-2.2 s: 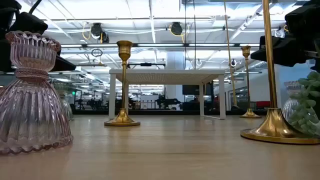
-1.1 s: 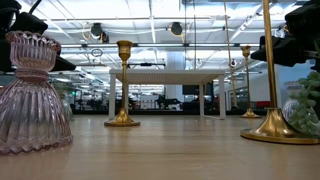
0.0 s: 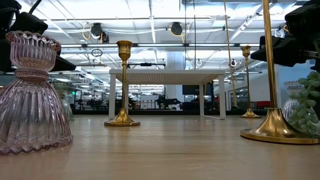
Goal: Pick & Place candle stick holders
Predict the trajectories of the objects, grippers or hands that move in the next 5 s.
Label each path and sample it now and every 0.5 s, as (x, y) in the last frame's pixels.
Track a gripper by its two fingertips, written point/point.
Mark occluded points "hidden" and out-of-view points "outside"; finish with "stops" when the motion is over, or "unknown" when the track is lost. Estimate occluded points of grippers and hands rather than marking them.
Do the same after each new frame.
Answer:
robot's left gripper: (75, 67)/(73, 67) (75, 67)/(73, 67) (75, 67)/(73, 67) (75, 67)/(73, 67) (75, 67)/(73, 67) (81, 60)/(80, 61) (81, 58)/(81, 58) (83, 35)/(83, 34) (84, 23)/(84, 22) (90, 18)/(92, 15) (96, 29)/(99, 27)
robot's right gripper: (255, 60)/(255, 60) (255, 60)/(255, 60) (255, 60)/(255, 60) (255, 60)/(255, 60) (255, 59)/(255, 59) (253, 52)/(253, 52) (251, 33)/(251, 33) (241, 45)/(241, 45) (244, 57)/(250, 57) (246, 67)/(255, 67) (244, 81)/(252, 81)

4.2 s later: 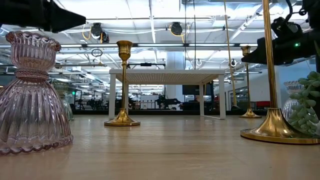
medium brass candlestick: (249, 82) (249, 79) (249, 76) (250, 73) (230, 64) (210, 56) (194, 50) stops
robot's left gripper: (86, 20)/(86, 18) (93, 23)/(95, 20) (97, 32)/(100, 30) (98, 40)/(101, 39) (99, 39)/(101, 37) (102, 31)/(103, 29) (102, 36)/(102, 34) (102, 38)/(102, 35) (100, 46)/(100, 44) (99, 41)/(96, 38) (99, 41)/(96, 37)
robot's right gripper: (244, 62)/(250, 62) (246, 72)/(255, 72) (247, 83)/(251, 83) (242, 67)/(243, 67) (215, 28)/(215, 28) (191, 45)/(191, 45) (190, 51)/(190, 52) (188, 50)/(192, 50) (192, 42)/(198, 43) (200, 34)/(203, 36) (253, 18)/(236, 30)

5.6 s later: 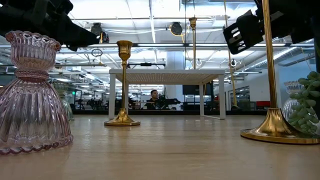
tall brass candlestick: (272, 70) (272, 70) (250, 60) (184, 32) (155, 20) (161, 31) (162, 46) (166, 48) stops
robot's right gripper: outside/(245, 20) outside/(241, 11) (247, 13)/(245, 14) outside outside (155, 34)/(156, 34) (159, 41)/(159, 42) (162, 45)/(163, 45) (160, 43)/(165, 44) (161, 39)/(168, 39) (162, 30)/(169, 30)

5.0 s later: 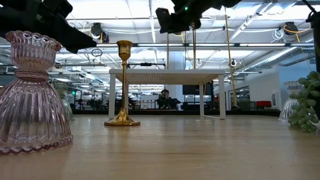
short brass candlestick: (123, 84) (123, 84) (123, 84) (123, 83) (123, 83) (130, 29) (133, 44) (136, 56) (135, 58) stops
robot's left gripper: (96, 44)/(92, 40) (103, 40)/(96, 35) (115, 62)/(108, 57) (133, 81)/(128, 78) (133, 79)/(132, 78) (133, 17)/(133, 16) (143, 22)/(143, 22) (140, 56)/(140, 56) (138, 60)/(139, 59) (134, 57)/(136, 55) (112, 48)/(113, 45)
robot's right gripper: (162, 30)/(169, 30) (170, 12)/(175, 14) (203, 21)/(205, 26) (212, 14)/(211, 22) (212, 15)/(211, 23) (209, 20)/(209, 27) (207, 25)/(208, 31) (208, 28)/(209, 34) (208, 28)/(209, 34) (208, 29)/(209, 35) (207, 37)/(208, 44)

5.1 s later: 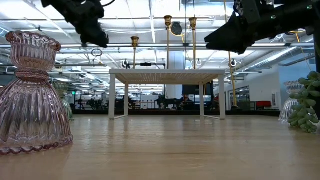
robot's left gripper: (107, 48)/(107, 45) (86, 62)/(85, 58) (76, 74)/(75, 70) (67, 87)/(62, 82) (64, 103)/(59, 99) (78, 94)/(74, 89) (80, 86)/(77, 81) (62, 75)/(58, 71) (50, 50)/(42, 45) (32, 64)/(24, 60) (37, 95)/(33, 94)
robot's right gripper: (206, 40)/(207, 46) (204, 38)/(205, 44) (203, 36)/(205, 42) (203, 37)/(204, 40) (199, 34)/(199, 37) (197, 36)/(197, 39) stops

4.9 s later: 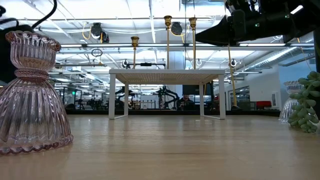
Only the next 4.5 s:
green ribbed glass candle holder: hidden (81, 102) (83, 102) (84, 102) (88, 102) (89, 102) (91, 101) (93, 99) (96, 86) (104, 59)
robot's left gripper: (35, 92)/(30, 90) (62, 83)/(60, 81) (65, 95)/(63, 94) (77, 99)/(76, 98) (88, 100)/(88, 100) (94, 97)/(94, 98) (95, 96)/(95, 96) (97, 93)/(97, 92) (100, 84)/(99, 82) (109, 51)/(108, 46)

